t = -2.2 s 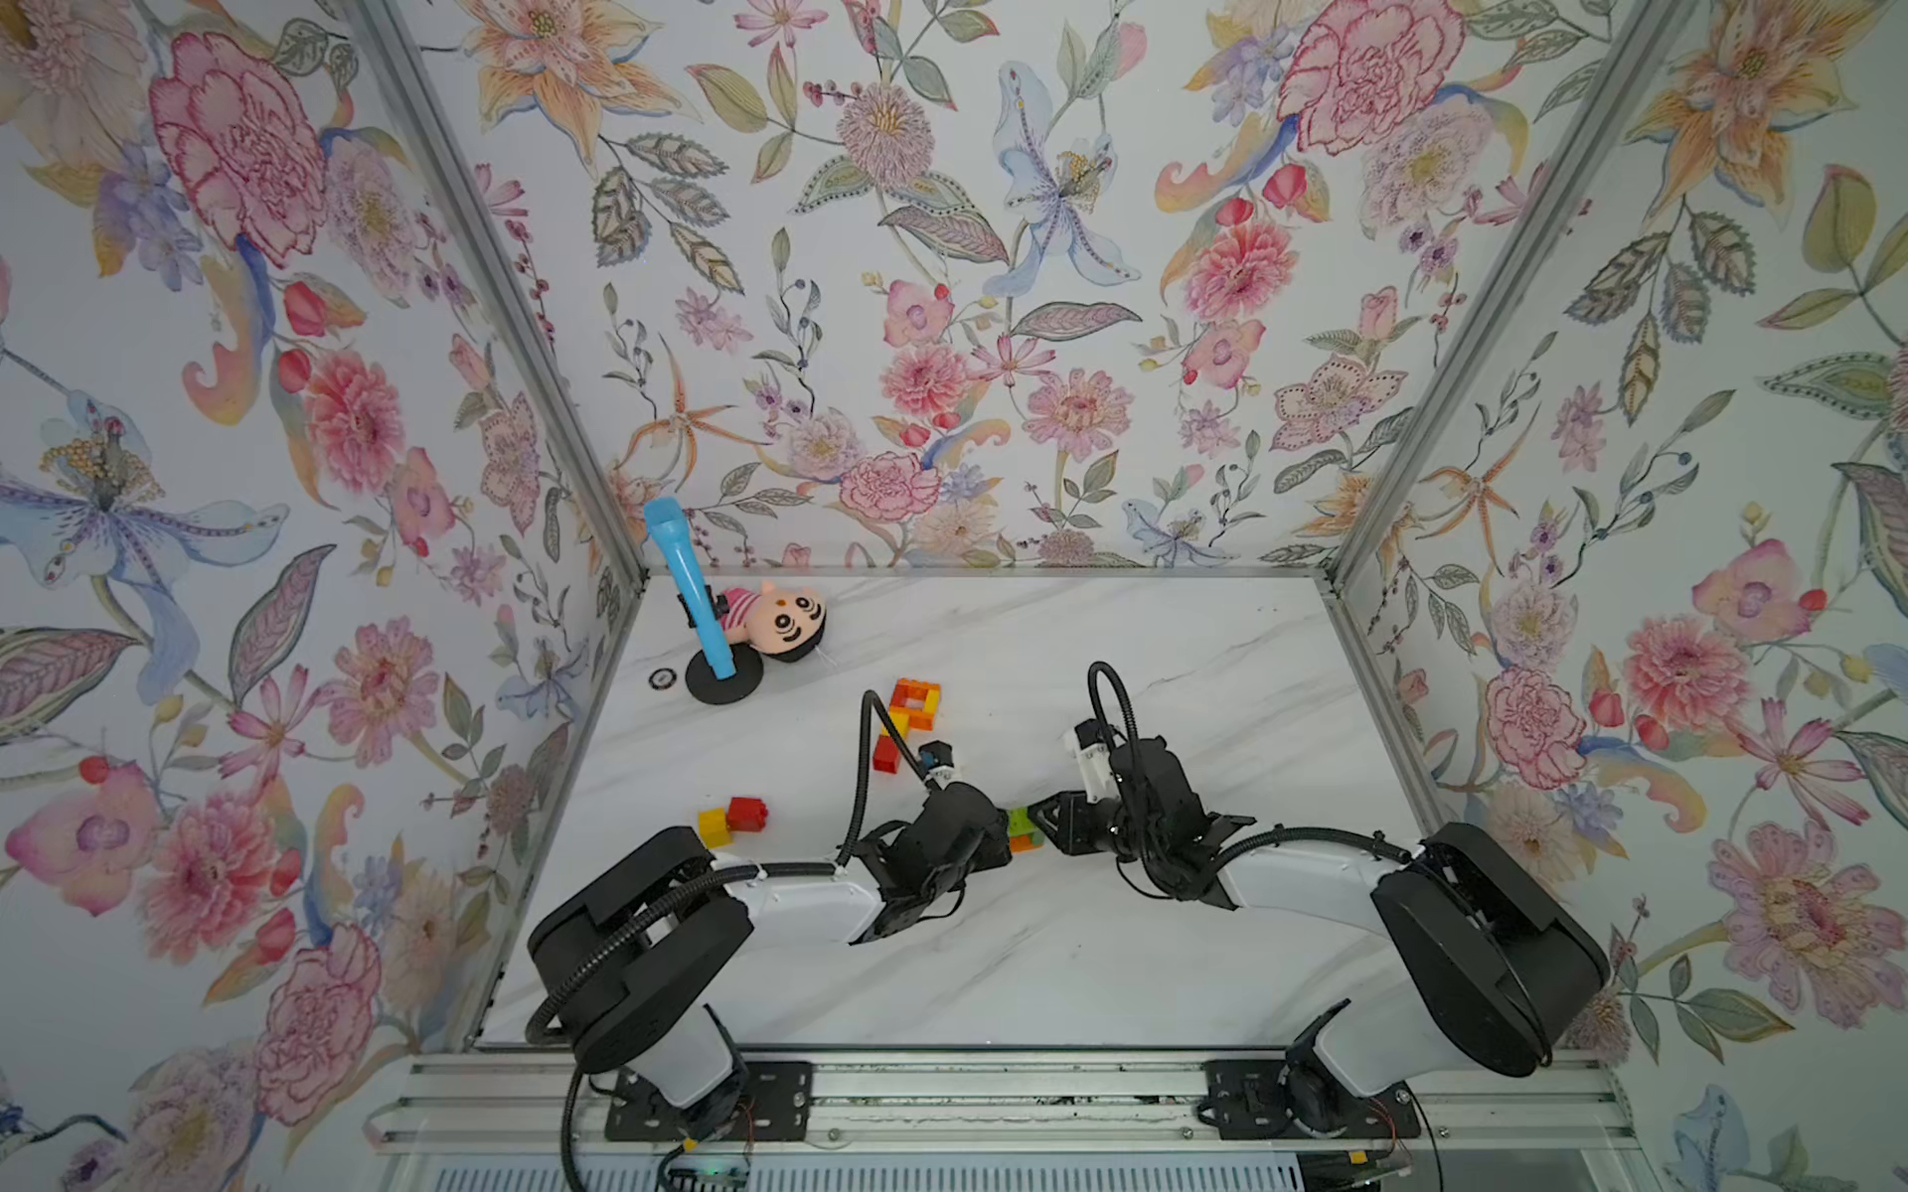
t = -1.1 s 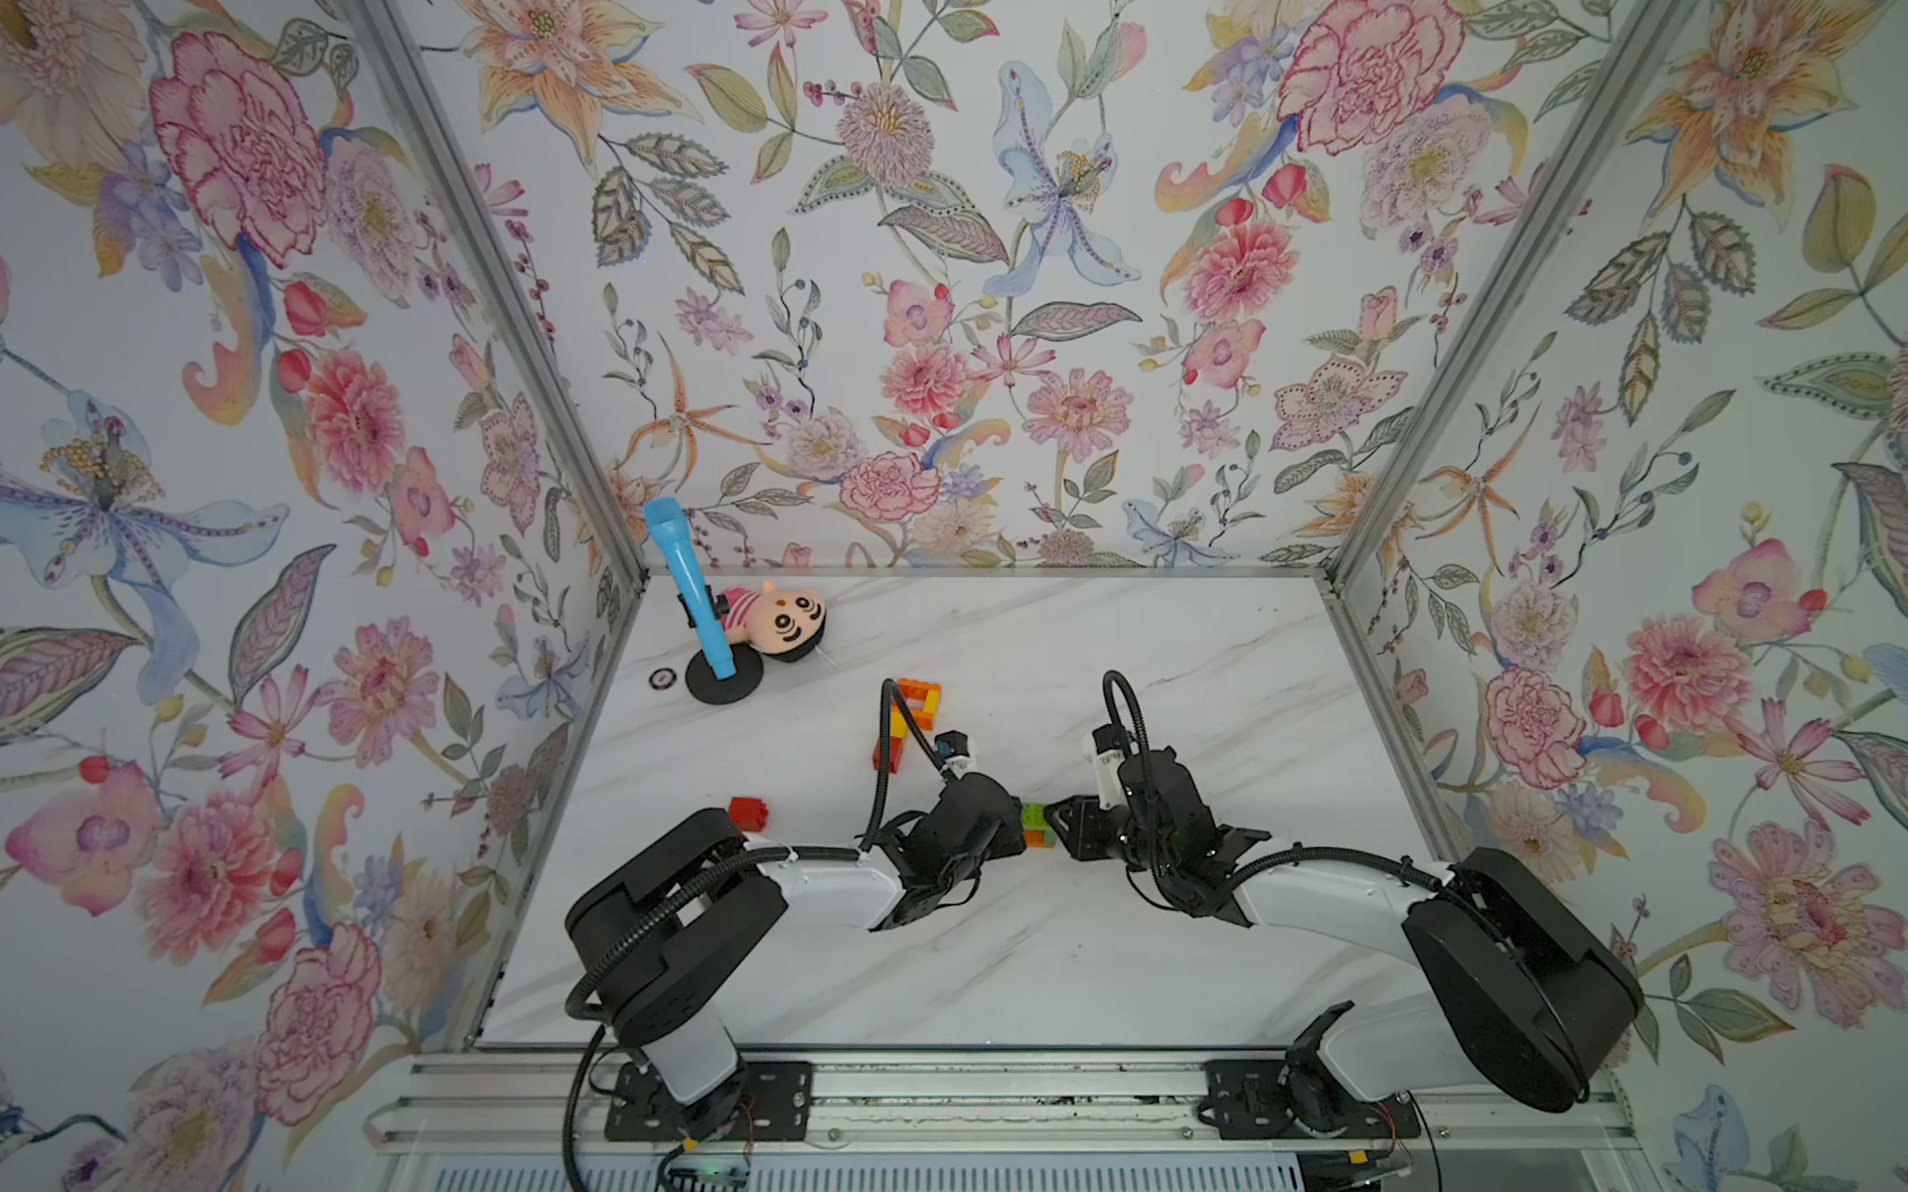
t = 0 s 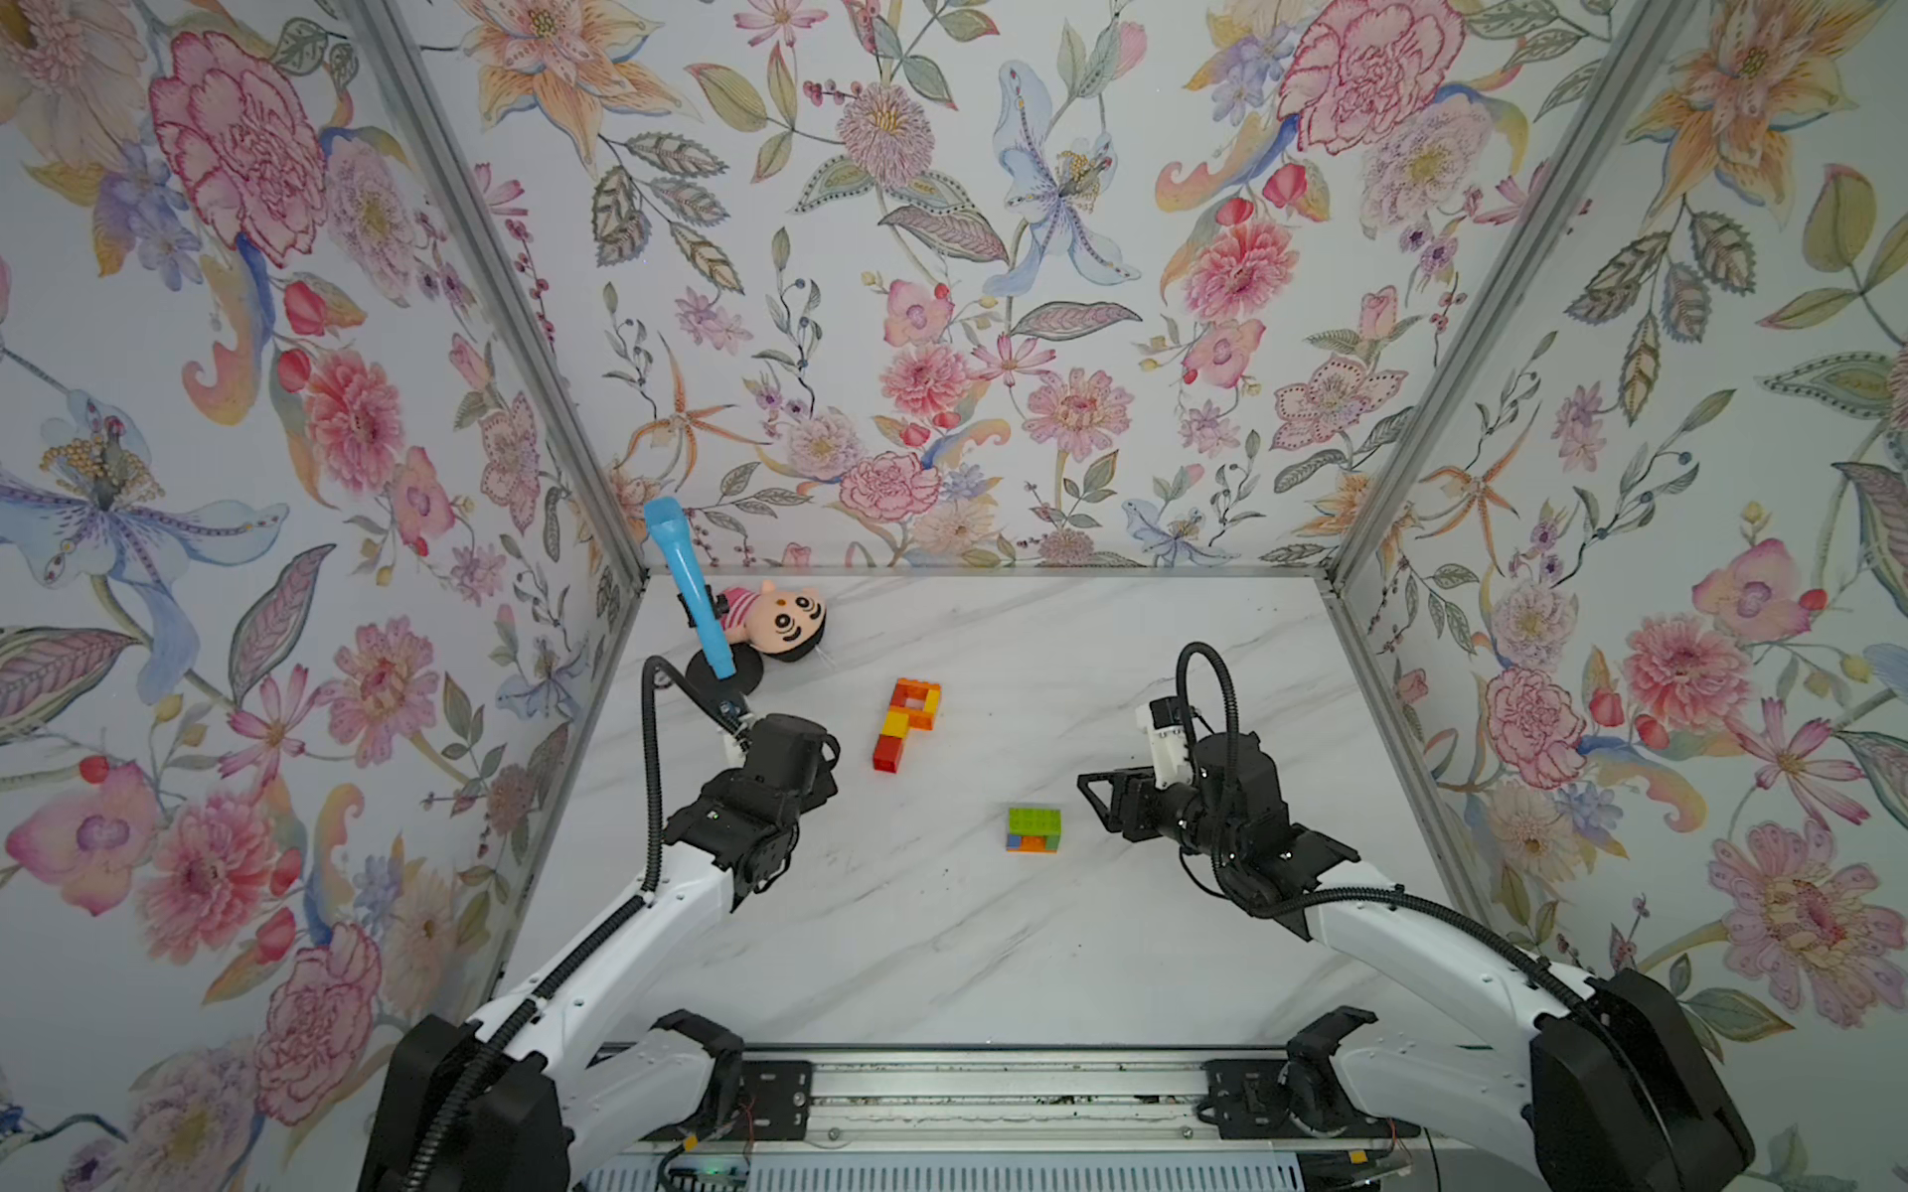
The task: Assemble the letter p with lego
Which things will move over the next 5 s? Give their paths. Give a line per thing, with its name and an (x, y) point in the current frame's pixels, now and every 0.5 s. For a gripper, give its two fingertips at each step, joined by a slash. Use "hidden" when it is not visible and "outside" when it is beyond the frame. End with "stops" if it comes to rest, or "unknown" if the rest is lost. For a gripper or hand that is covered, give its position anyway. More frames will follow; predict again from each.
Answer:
robot's left gripper: (741, 784)/(806, 756) (672, 849)/(724, 820) (679, 858)/(728, 833) (690, 839)/(720, 825) (694, 818)/(720, 806) (878, 839)/(904, 837) (942, 840)/(968, 840) (902, 816)/(978, 814) (747, 835)/(819, 796) (725, 835)/(783, 798) (730, 827)/(764, 806)

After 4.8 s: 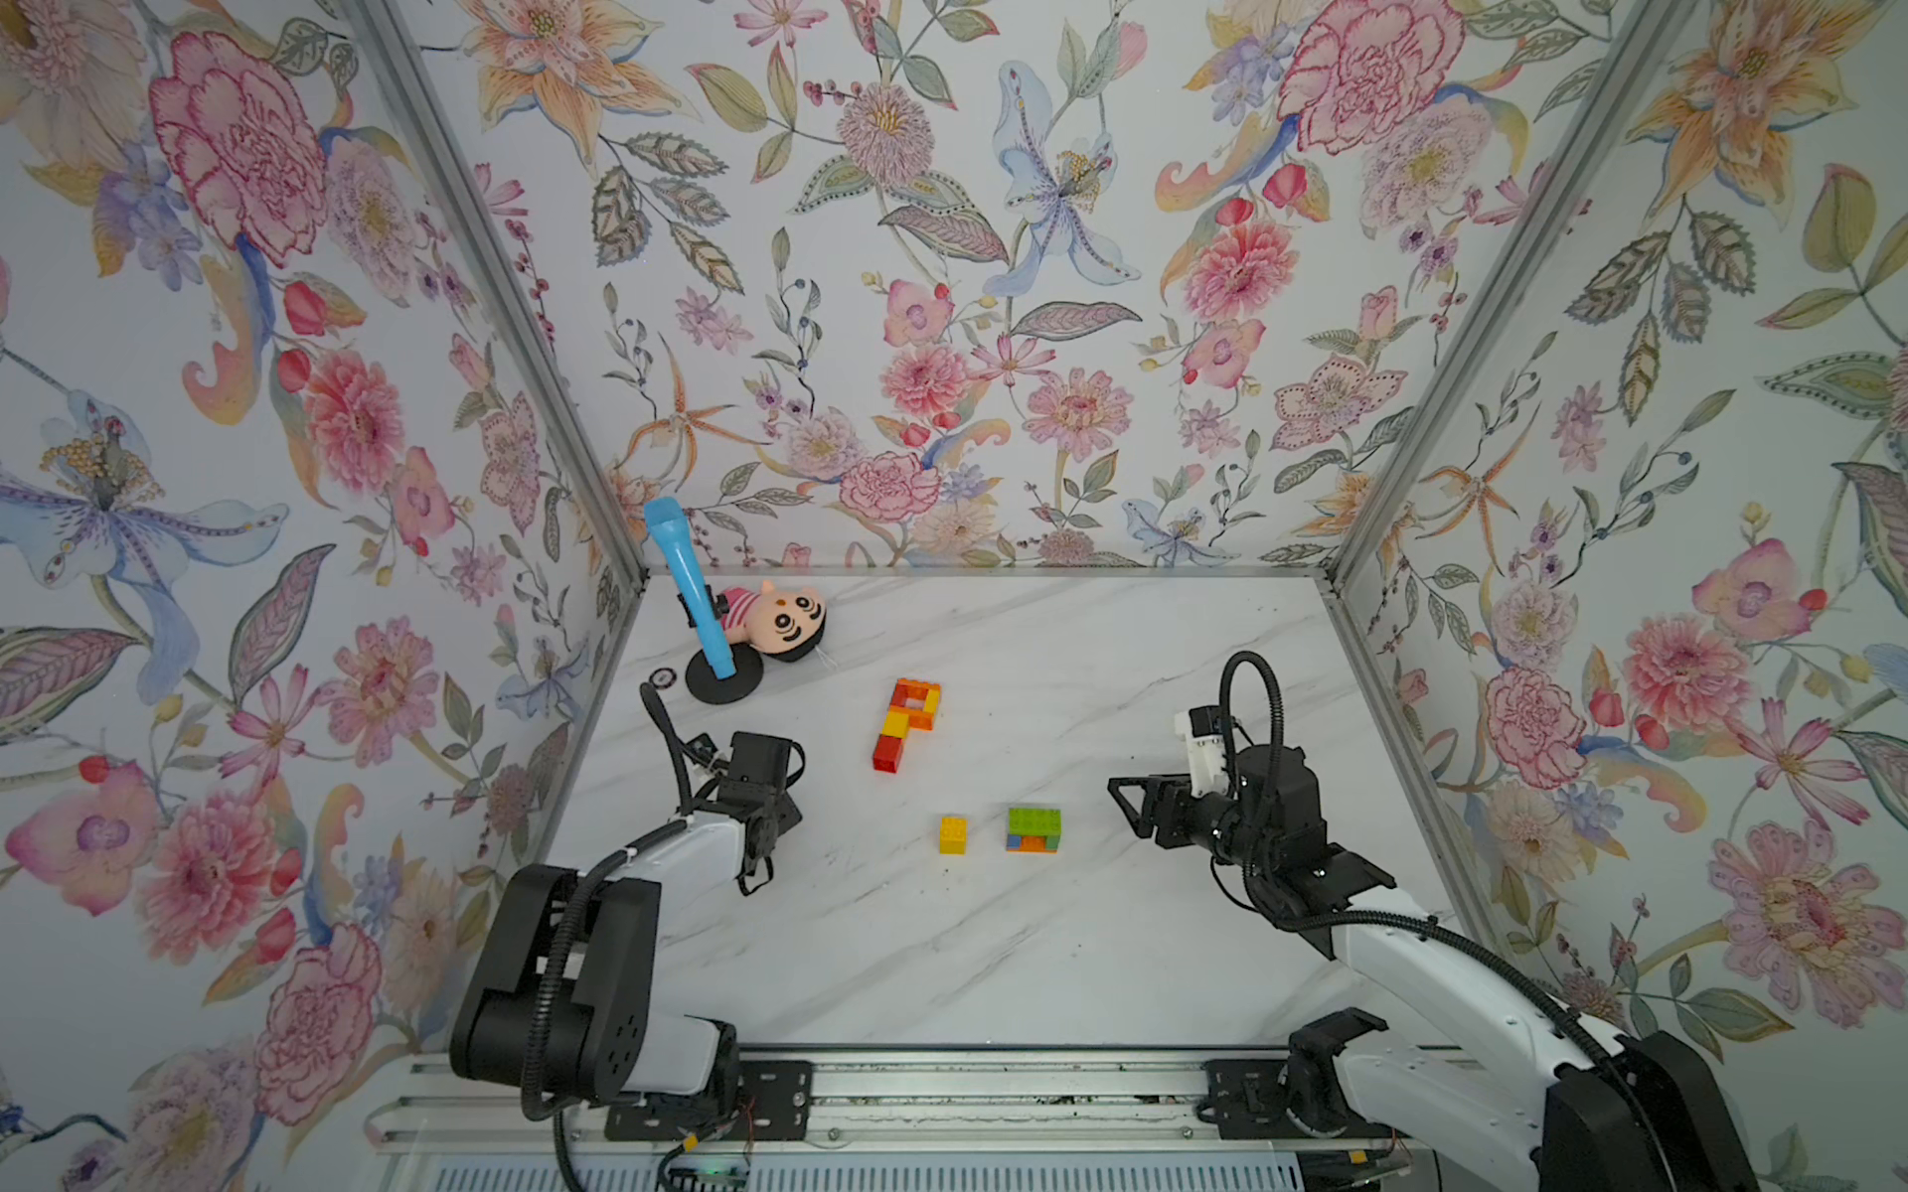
red lego brick: hidden hidden hidden (1008, 778) (1057, 778) (1063, 802) (1057, 831) (1048, 858) (1031, 868) (1031, 870) hidden
robot's left gripper: (722, 834)/(769, 804) (738, 818)/(762, 804) (835, 790)/(863, 789) (993, 783)/(1019, 798) (1059, 787)/(1084, 804) (1059, 791)/(1087, 808) (976, 760)/(1036, 789) (1006, 816)/(1054, 848) (1019, 839)/(1054, 865) (1027, 842)/(1061, 868) (1039, 848)/(1059, 863)
robot's right gripper: (1110, 784)/(1148, 782) (1110, 785)/(1146, 782) (1102, 791)/(1136, 786) (1075, 793)/(1102, 788) (1076, 778)/(1095, 777) (1067, 778)/(1076, 777) (1052, 815)/(1069, 801) (1024, 865)/(1037, 841) stops

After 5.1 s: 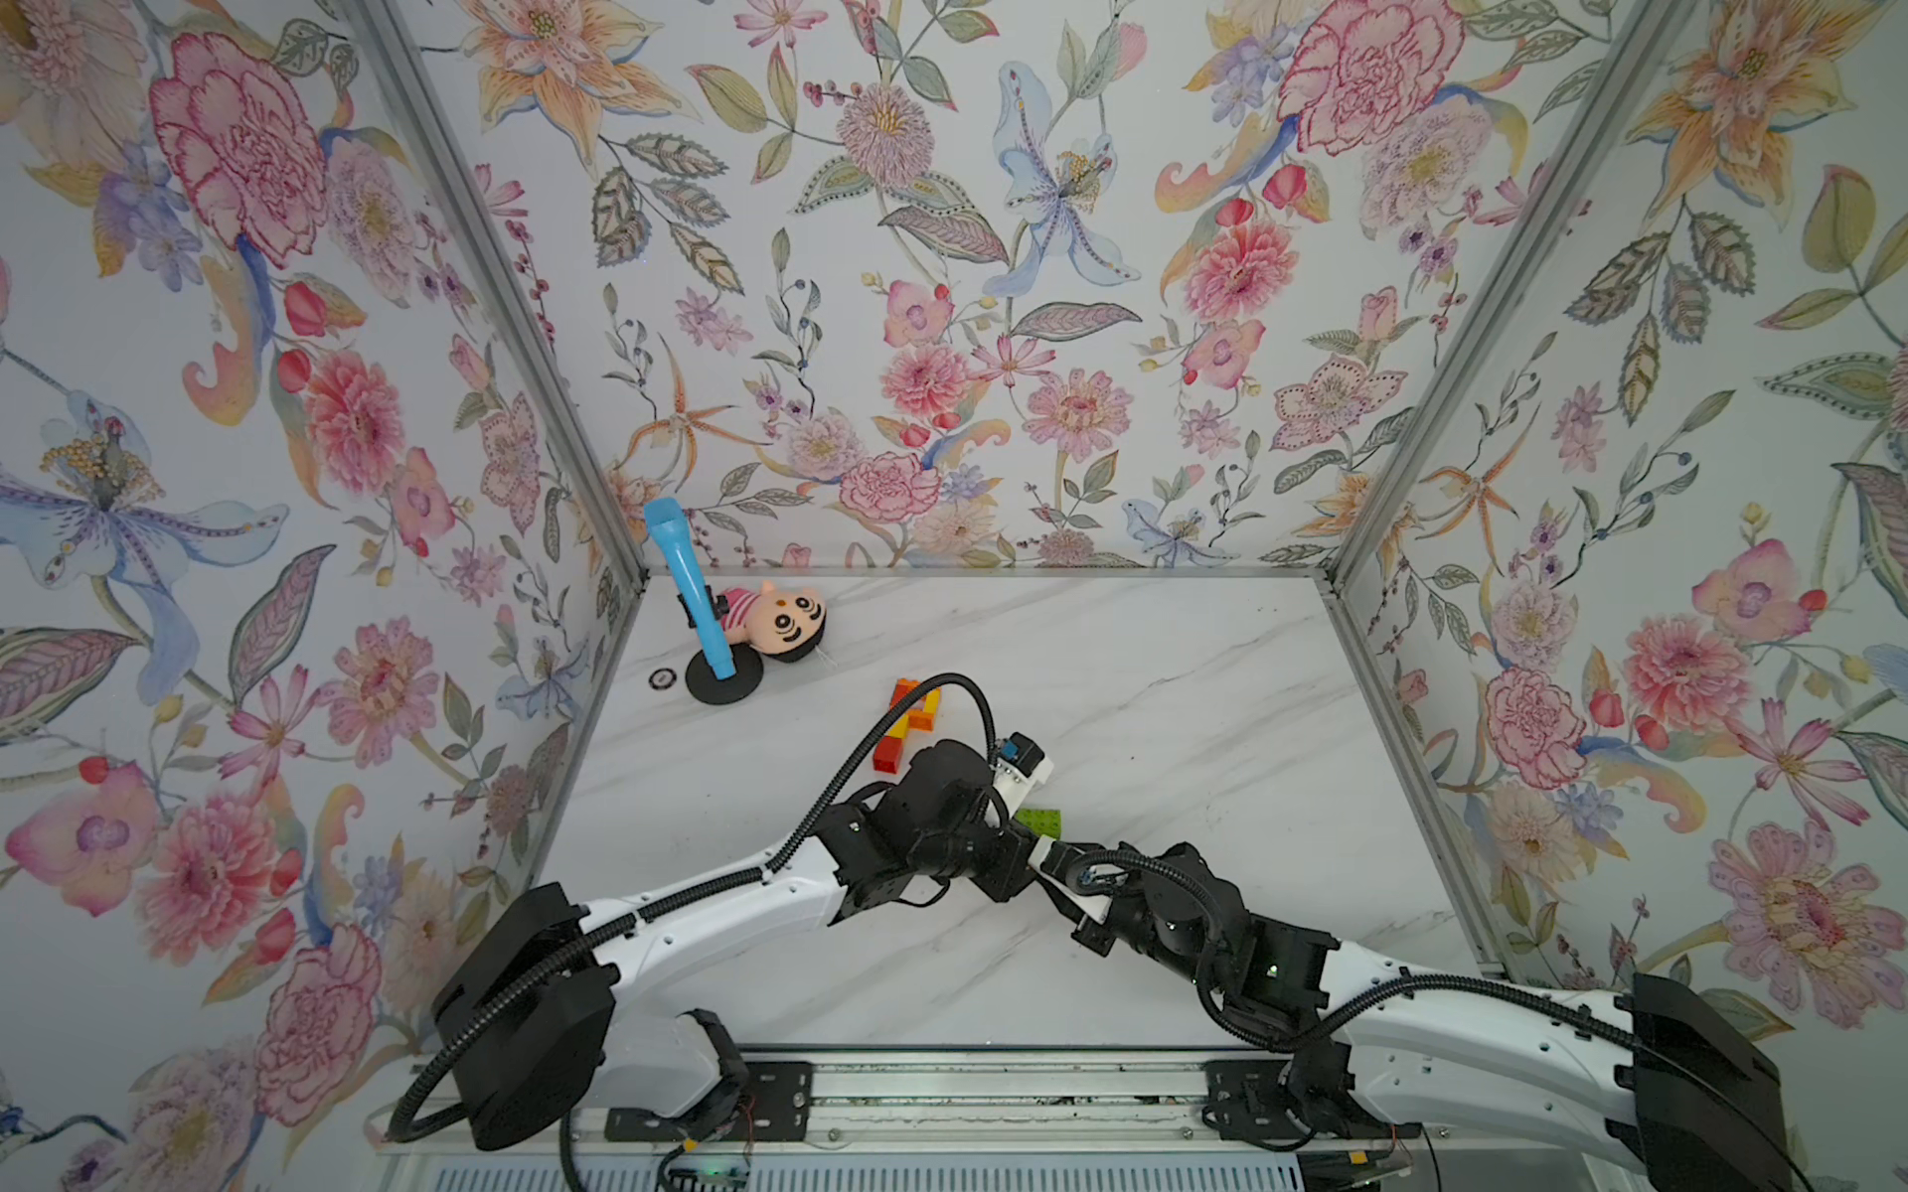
red lego brick: hidden (1014, 837) (1035, 827) (1051, 829) (1057, 833) (1051, 821) (1038, 800) (1026, 778) (1014, 796) (1027, 823) (1041, 850)
robot's left gripper: (1041, 847)/(1060, 862) (1013, 824)/(1032, 835) (1025, 799)/(1041, 813) (1039, 809)/(1052, 825) (1045, 811)/(1056, 825) (1046, 820)/(1058, 833) (1009, 787)/(1042, 813) (943, 789)/(1001, 823) (949, 821)/(1006, 867) (960, 797)/(1014, 840) (888, 789)/(958, 832)
robot's right gripper: (1032, 867)/(1046, 842) (1068, 815)/(1107, 767) (1060, 855)/(1082, 792) (1050, 859)/(1068, 809) (1048, 850)/(1066, 811) (1045, 856)/(1060, 821) (1046, 823)/(1061, 796) (1024, 780)/(1042, 769) (1013, 790)/(1030, 791) (1008, 791)/(1022, 800) (1035, 837)/(1056, 839)

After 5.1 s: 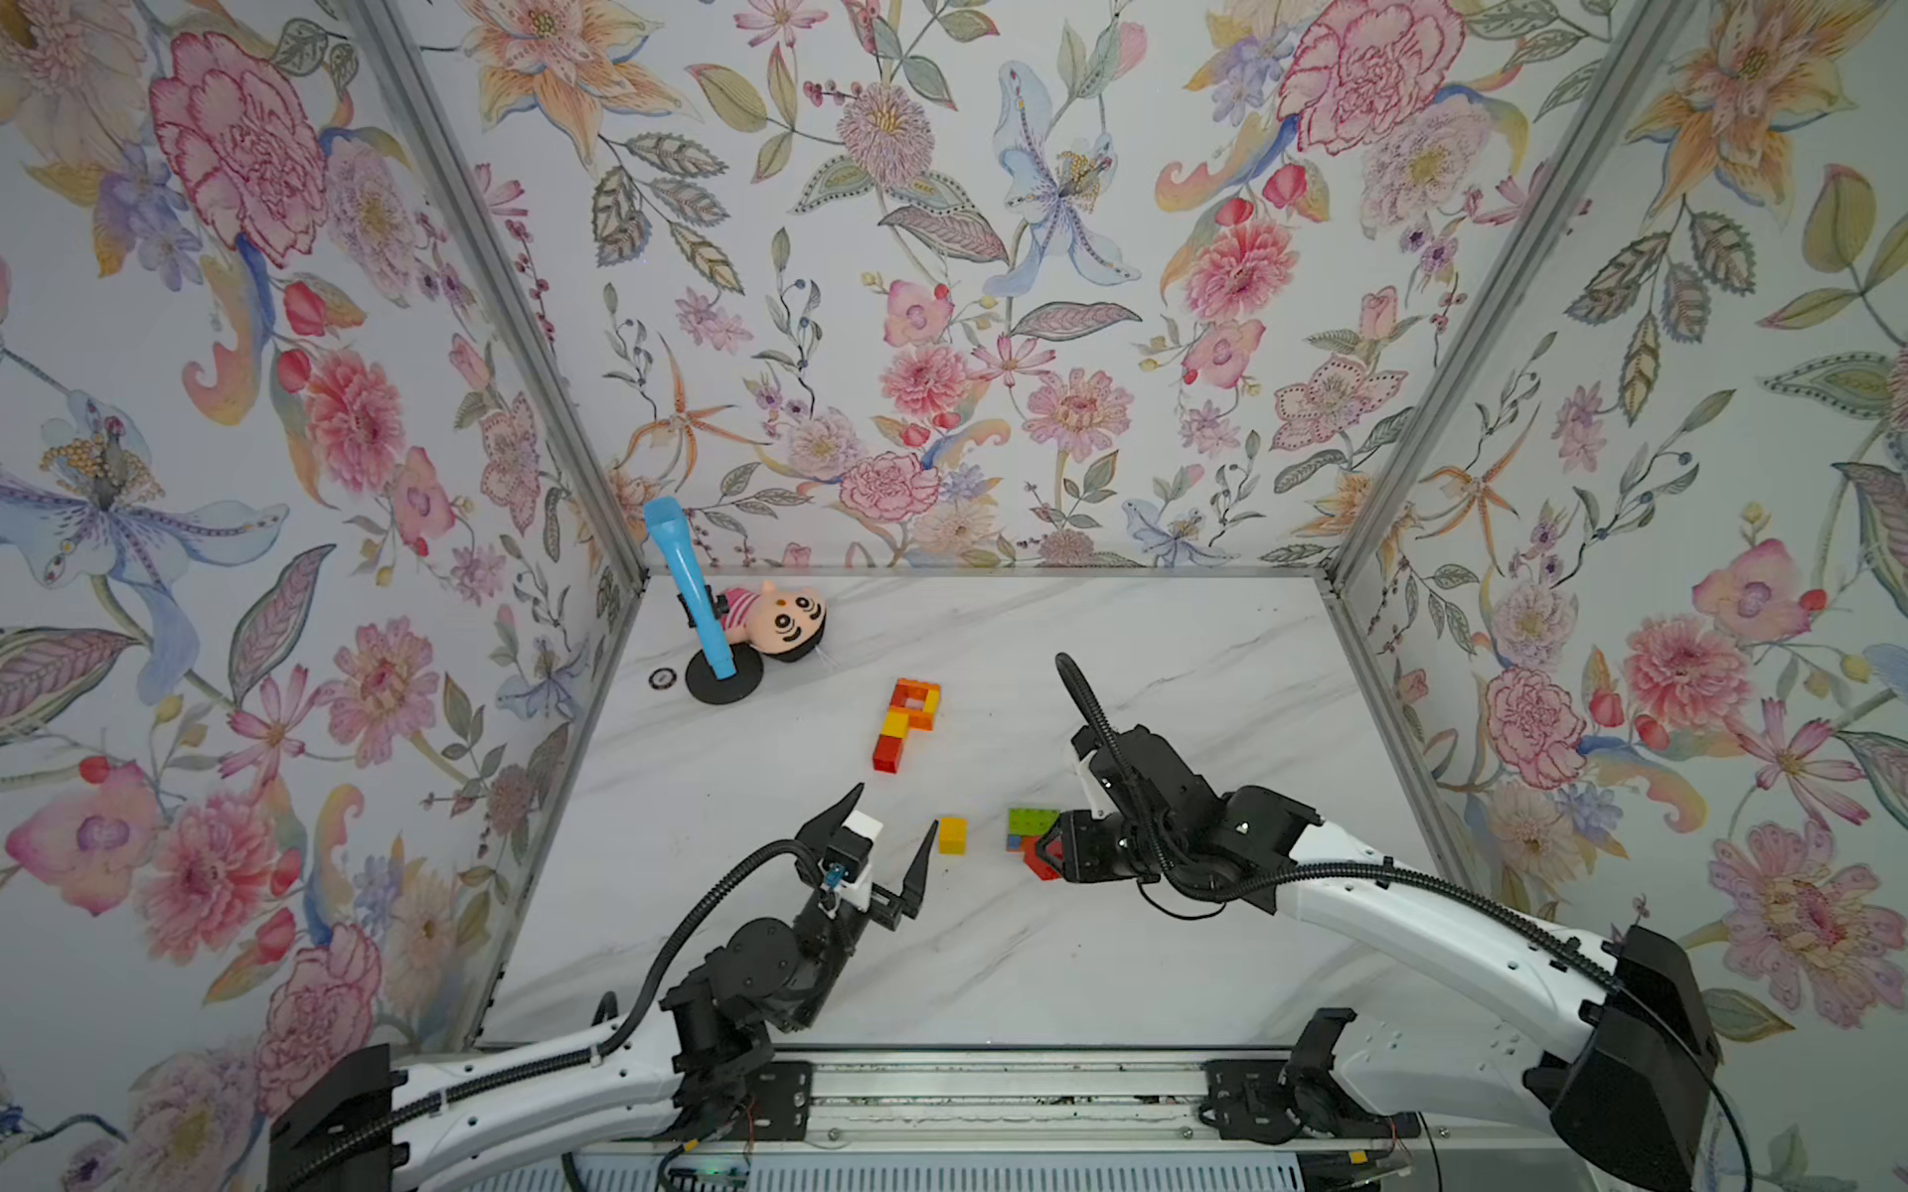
red lego brick: (1043, 855) (1073, 934) (1076, 963) (1060, 958) hidden hidden hidden hidden hidden (987, 828) (987, 830)
robot's left gripper: (865, 787)/(936, 824) (843, 794)/(913, 825) (831, 800)/(903, 830) (830, 801)/(903, 831) (820, 799)/(898, 826) (824, 799)/(897, 811) (867, 819)/(931, 828) (908, 825)/(970, 837) (895, 844)/(956, 851) (870, 835)/(937, 839) (859, 826)/(929, 835)
robot's right gripper: (1039, 851)/(1061, 849) (1070, 949)/(1092, 934) (1060, 966)/(1079, 948) (1043, 963)/(1078, 930) (1047, 962)/(1075, 938) (1050, 942)/(1068, 928) (1004, 860)/(1025, 849) (991, 821)/(1012, 813) (984, 821)/(1004, 812) stops

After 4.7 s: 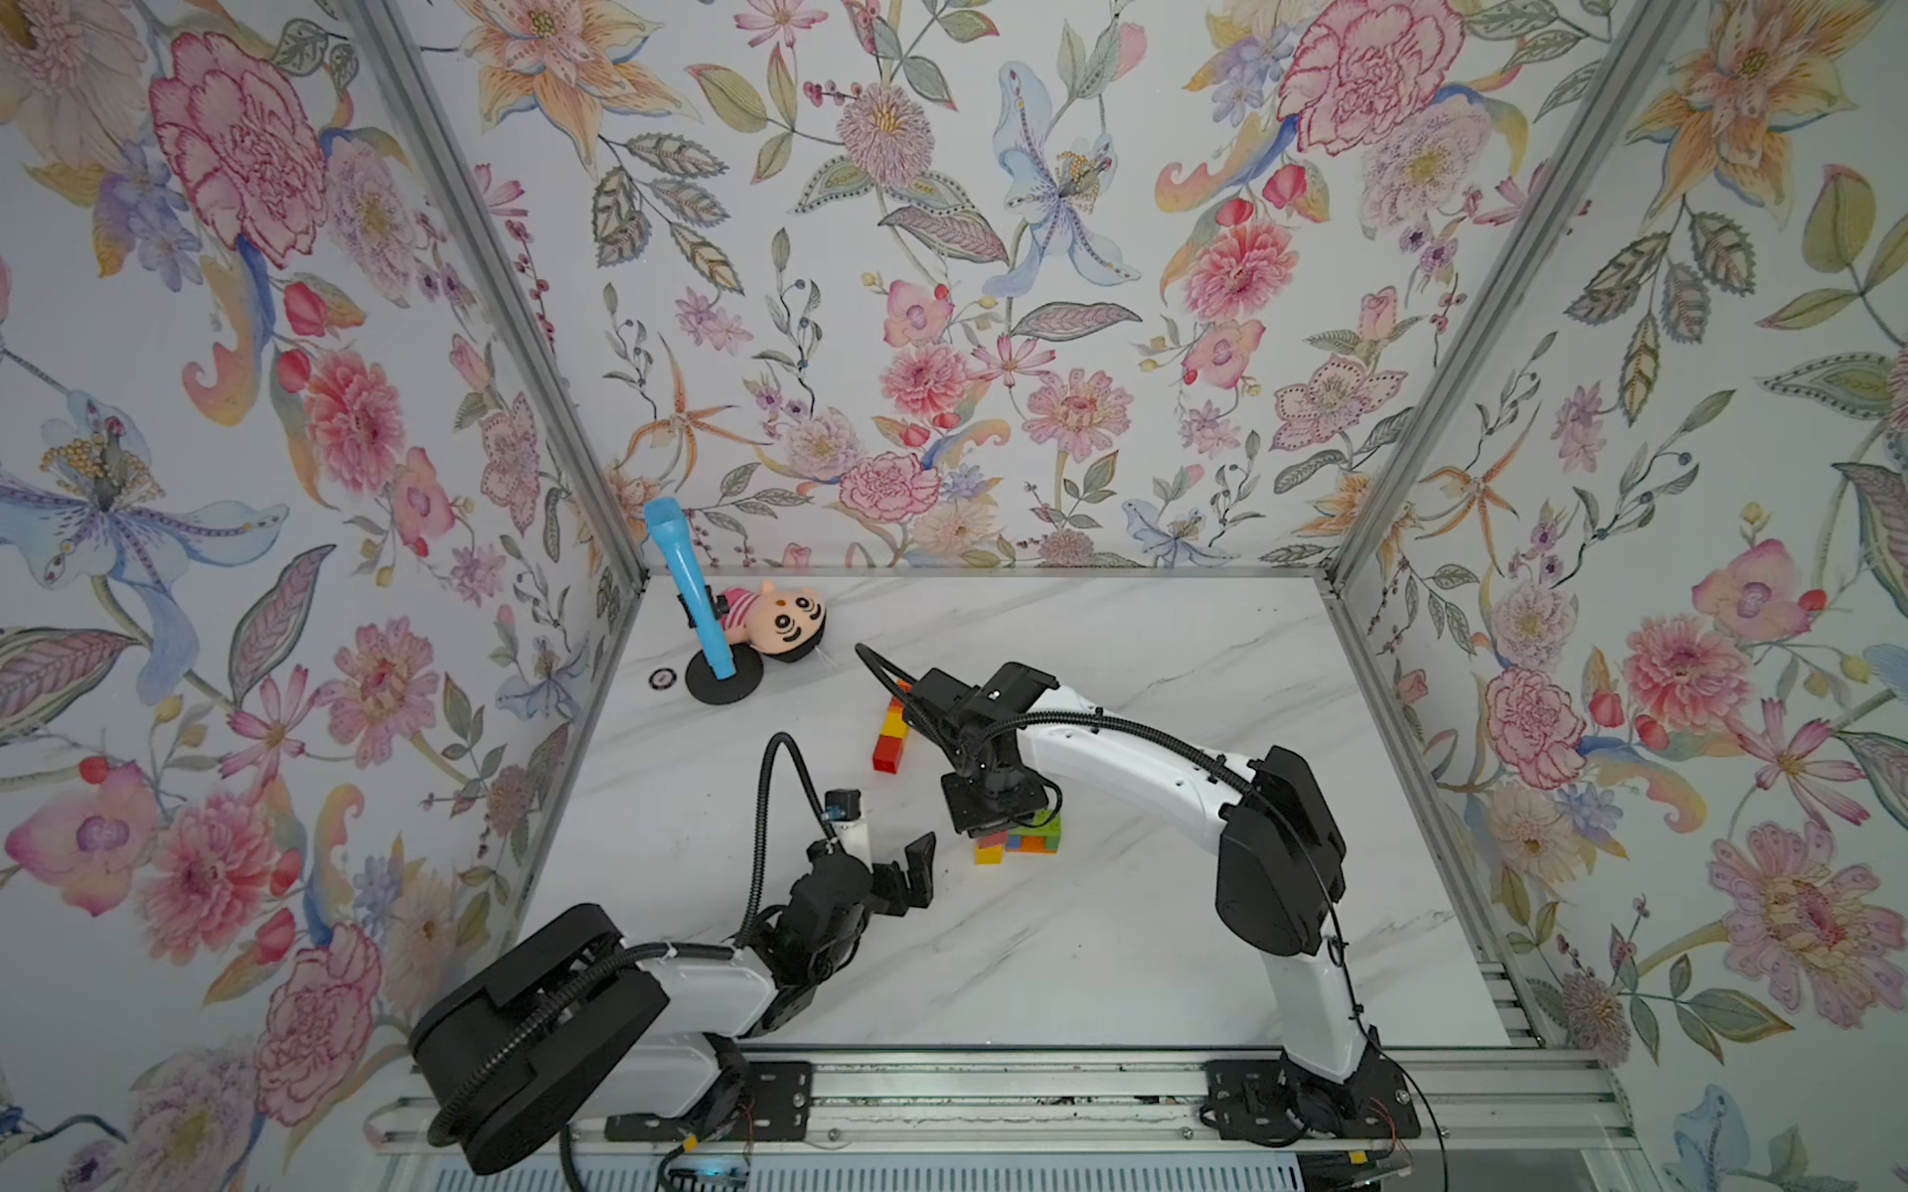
robot's left gripper: (865, 833)/(933, 839) (856, 827)/(927, 836) (856, 827)/(926, 836) (856, 827)/(926, 836) (852, 828)/(922, 836) (846, 825)/(918, 832) (844, 830)/(916, 838) (843, 833)/(915, 841) (865, 831)/(935, 849) (915, 833)/(982, 860) (911, 832)/(978, 847)
robot's right gripper: (978, 831)/(1000, 825) (979, 829)/(1001, 824) (979, 833)/(1001, 828) (981, 832)/(1003, 829) (982, 834)/(1004, 831) (980, 833)/(1002, 830) (971, 831)/(994, 825) (956, 824)/(990, 814) (981, 780)/(1029, 757) (1046, 823)/(1078, 779) (1046, 840)/(1065, 796)

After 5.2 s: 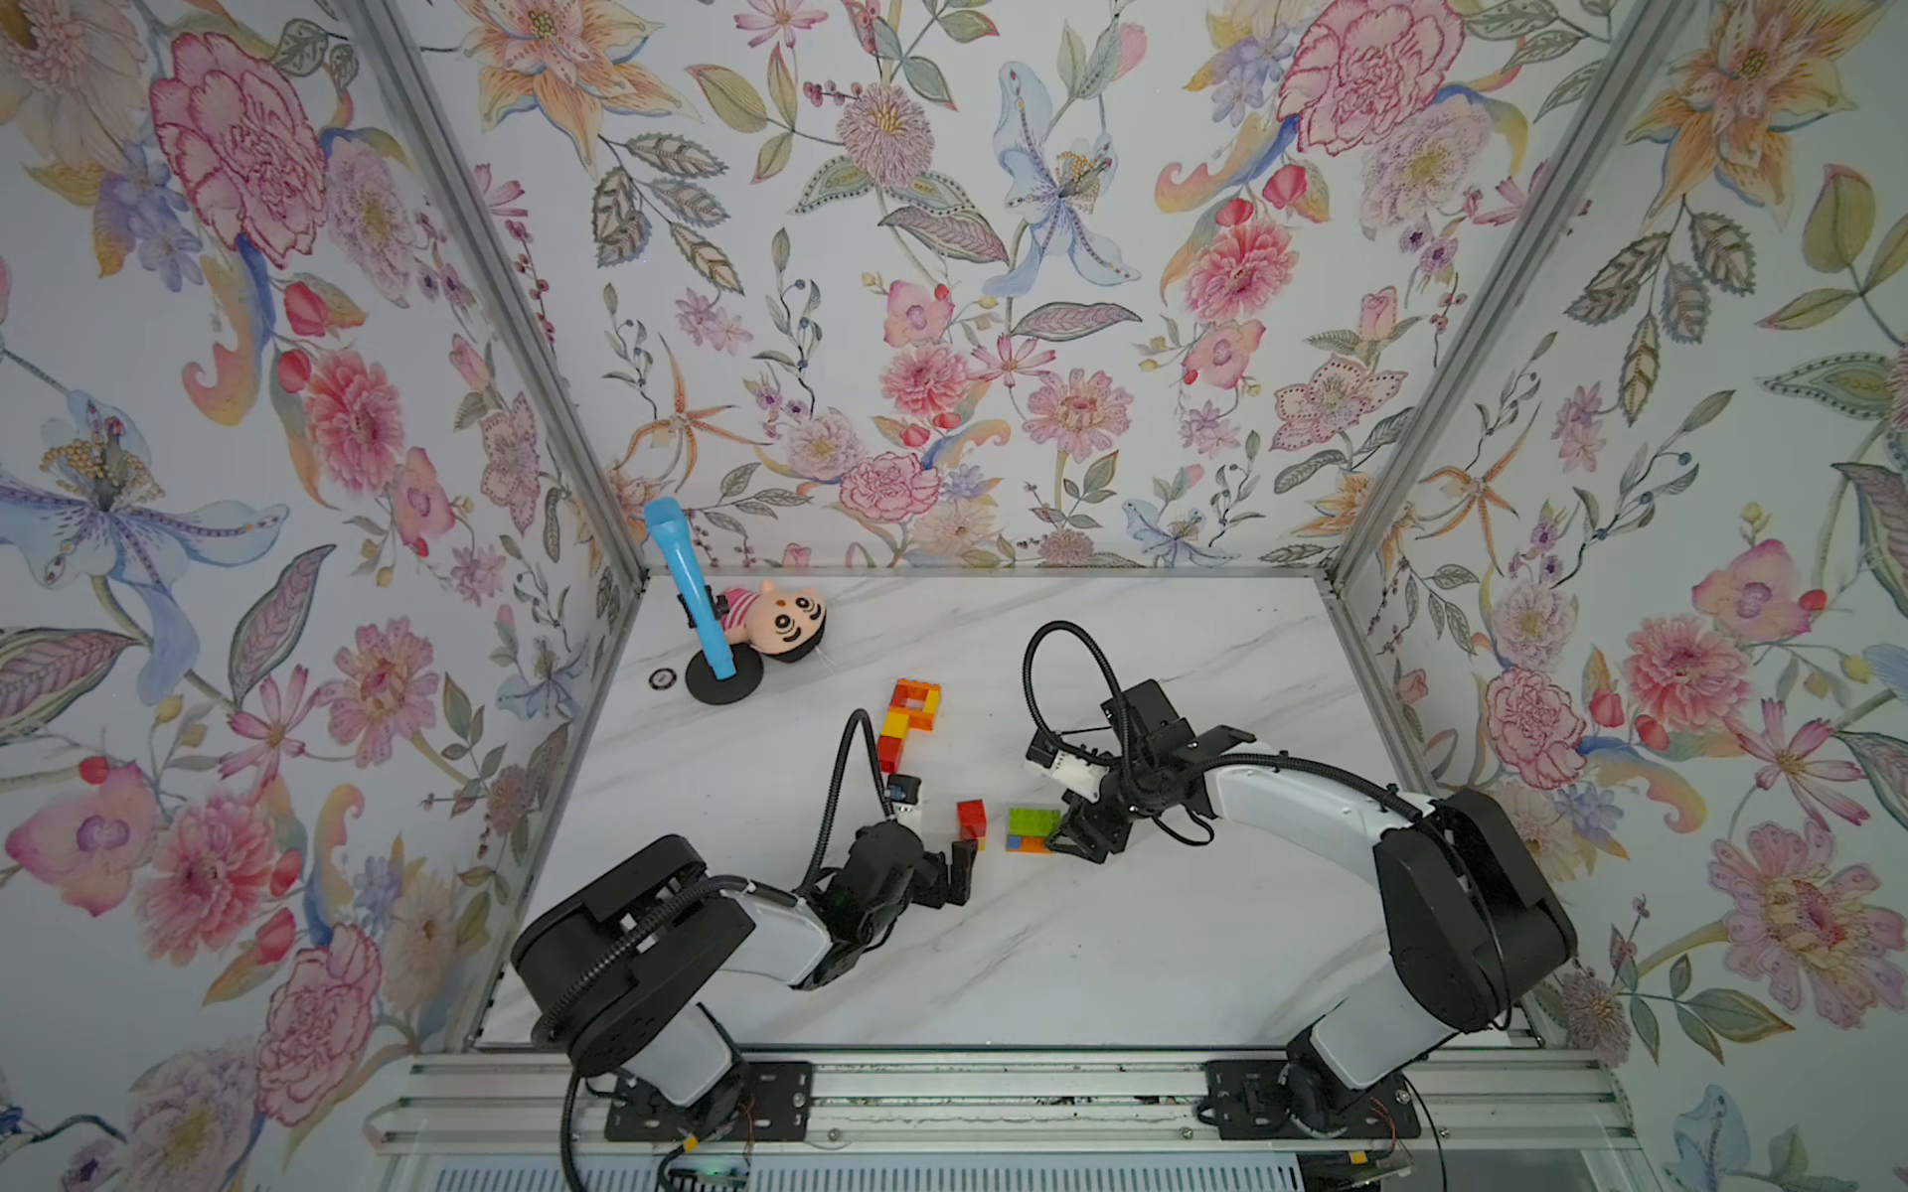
green, blue and orange lego assembly: (1031, 828) (1031, 828) (1030, 828) (1026, 821) (1021, 792) (1005, 766) (988, 782) stops
robot's left gripper: (907, 831)/(974, 844) (900, 832)/(967, 844) (892, 835)/(959, 846) (881, 832)/(949, 840) (869, 815)/(934, 819) (854, 779)/(919, 782) (873, 773)/(935, 779) (889, 771)/(946, 777) (911, 779)/(963, 784) stops
robot's right gripper: (1047, 845)/(1064, 802) (1047, 848)/(1060, 812) (1044, 844)/(1052, 815) (1040, 841)/(1045, 819) (1044, 805)/(1050, 783) (1017, 771)/(1018, 746) (1013, 787)/(1010, 763) stops

